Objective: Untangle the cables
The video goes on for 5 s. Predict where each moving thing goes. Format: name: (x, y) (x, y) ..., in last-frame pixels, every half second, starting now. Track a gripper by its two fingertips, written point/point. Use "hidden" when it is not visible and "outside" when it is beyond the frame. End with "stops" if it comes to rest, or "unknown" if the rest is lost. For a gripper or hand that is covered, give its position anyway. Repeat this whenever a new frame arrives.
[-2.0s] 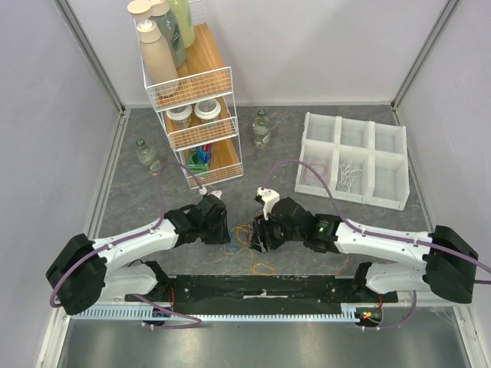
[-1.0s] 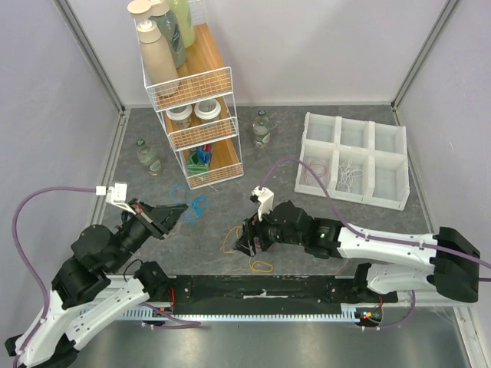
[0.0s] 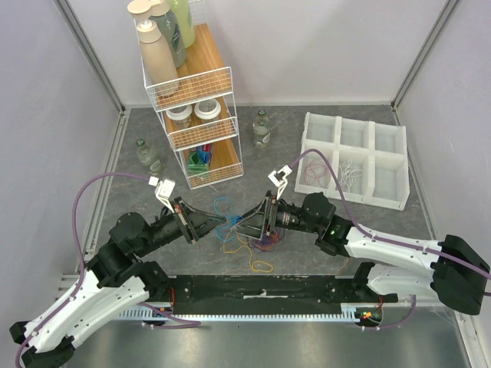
blue cable: (226, 220) (235, 215) (284, 175) hidden hidden hidden (387, 189) stops
yellow cable: (247, 248) (247, 248) (247, 248) (247, 248) (247, 248) (247, 248) (247, 248) (247, 247) (237, 240) (177, 211) (171, 207)
robot's left gripper: (225, 217)/(225, 217) (228, 217)/(229, 218) (216, 217)/(225, 219) (210, 219)/(219, 223) (214, 226)/(225, 228) (228, 243)/(238, 243) (217, 260)/(230, 255) (230, 254)/(236, 244) (224, 234)/(224, 234) (145, 200)/(145, 200) (168, 195)/(168, 195)
robot's right gripper: (231, 230)/(236, 222) (235, 222)/(235, 222) (308, 170)/(308, 170) (395, 174)/(395, 174) (372, 170)/(393, 179) (264, 231)/(278, 222) (242, 252)/(254, 241) (244, 249)/(257, 238) (251, 252)/(258, 248) (261, 245)/(266, 243) (250, 240)/(267, 228)

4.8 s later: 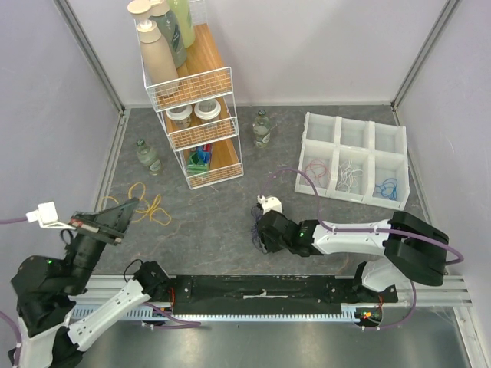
yellow cable: (142, 205) (207, 209) (215, 226) (220, 223) (276, 150) (309, 123) (318, 119) (328, 92) (322, 123) (322, 133) (322, 133)
robot's left gripper: (137, 197)/(137, 197) (193, 200)/(193, 200) (210, 207)/(210, 207) (211, 208)/(211, 208) (184, 203)/(196, 210) (188, 211)/(200, 217) (182, 213)/(196, 220) (175, 218)/(187, 226) (183, 226)/(193, 230) (214, 224)/(228, 224) (229, 226)/(243, 225)
robot's right gripper: (261, 244)/(270, 240) (240, 228)/(256, 207) (221, 224)/(231, 199) (215, 214)/(215, 214) (266, 140)/(266, 140) (323, 81)/(323, 81) (324, 98)/(324, 98) (336, 58)/(336, 58) (326, 103)/(326, 103) (324, 123)/(325, 123) (323, 134)/(339, 136)

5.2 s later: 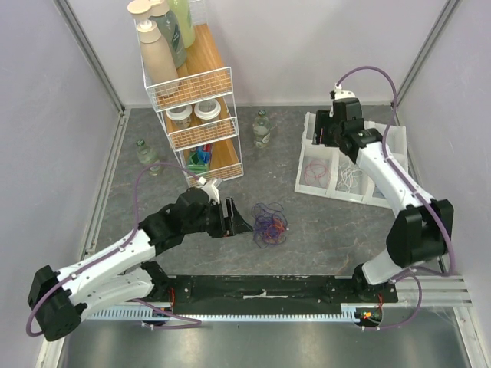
robot's left gripper: (238, 230)/(251, 228) (235, 230)/(247, 230) (238, 236)/(252, 238) (235, 237)/(249, 240) (234, 240)/(245, 240) (225, 238)/(236, 237) (227, 238)/(242, 236) (242, 230)/(255, 229) (252, 236)/(258, 235) (256, 227)/(256, 227) (252, 230)/(264, 229)
robot's right gripper: (316, 137)/(334, 138) (317, 120)/(331, 117) (320, 126)/(331, 119) (325, 127)/(327, 126) (327, 117)/(327, 117) (321, 123)/(321, 123) (313, 134)/(321, 133) (285, 202)/(294, 200) (281, 226)/(289, 224) (279, 223)/(279, 223) (275, 209)/(275, 209)

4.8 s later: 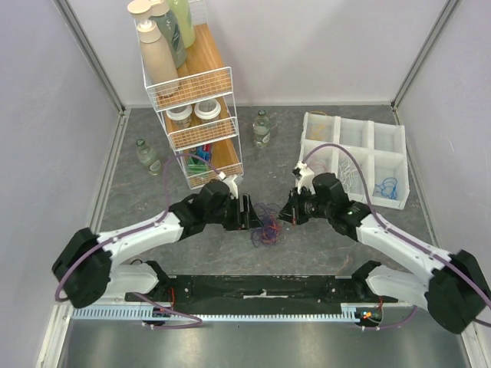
dark purple cable: (266, 223) (264, 214) (262, 205) (258, 199) (241, 206) (225, 213) (220, 212) (220, 207) (218, 206) (233, 219) (257, 202)
violet cable: (266, 227) (268, 226) (269, 226) (269, 226) (263, 228) (256, 230) (251, 232) stops
robot's left gripper: (249, 226)/(262, 225) (258, 229)/(258, 229) (243, 214)/(243, 214) (203, 187)/(203, 187) (190, 183)/(190, 183) (172, 176)/(172, 176) (197, 174)/(197, 174) (198, 177)/(198, 177) (197, 178)/(197, 178) (212, 184)/(234, 189) (218, 210)/(236, 215)
robot's right gripper: (276, 217)/(276, 217) (278, 183)/(278, 183) (321, 134)/(321, 134) (299, 178)/(299, 178) (302, 158)/(302, 158) (276, 194)/(280, 192) (256, 193)/(264, 179) (216, 218)/(220, 202) (206, 221)/(206, 221) (238, 223)/(238, 223) (245, 198)/(245, 198)

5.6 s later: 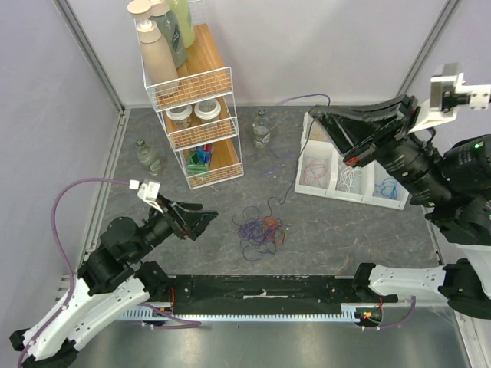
dark purple cable: (285, 167) (313, 138) (401, 127) (337, 79) (364, 69) (380, 69) (393, 83) (391, 77) (360, 106) (354, 123) (352, 131)
robot's left gripper: (203, 205)/(217, 210) (243, 212)/(257, 217) (249, 230)/(262, 229) (241, 229)/(254, 229) (241, 230)/(255, 230) (242, 232)/(256, 233) (242, 231)/(256, 233) (240, 231)/(255, 233) (239, 232)/(253, 233) (236, 233)/(250, 235) (235, 235)/(249, 236)
robot's right gripper: (308, 106)/(308, 106) (344, 52)/(344, 52) (451, 22)/(451, 22) (358, 42)/(358, 42) (398, 5)/(398, 5) (404, 12)/(404, 12) outside outside (381, 62)/(381, 62) (369, 99)/(369, 99) (368, 123)/(368, 123)

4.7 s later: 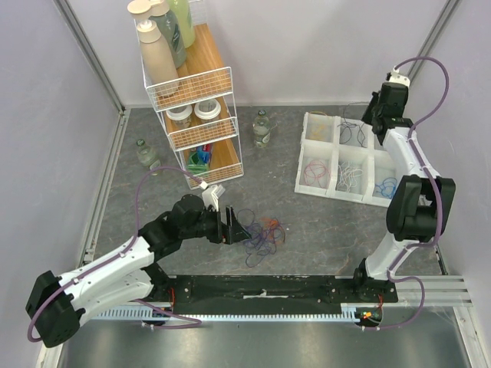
violet cable: (259, 240) (259, 240) (259, 240) (259, 240) (259, 240) (259, 240) (258, 238) (247, 231) (238, 230) (233, 233) (231, 231)
robot's left gripper: (235, 234)/(250, 235) (235, 235)/(249, 236) (235, 237)/(249, 237) (231, 239)/(246, 238) (234, 239)/(250, 238) (238, 239)/(251, 238) (252, 245)/(252, 245) (229, 194)/(229, 194) (216, 181)/(216, 181) (212, 176)/(212, 176) (201, 177)/(201, 177)
robot's right gripper: (370, 115)/(370, 115) (359, 134)/(359, 134) (350, 140)/(350, 140) (354, 132)/(362, 133) (311, 157)/(327, 158) (267, 234)/(274, 231) (264, 232)/(270, 230) (262, 234)/(277, 228) (249, 212)/(264, 196) (224, 231)/(235, 213) (226, 192)/(226, 192)

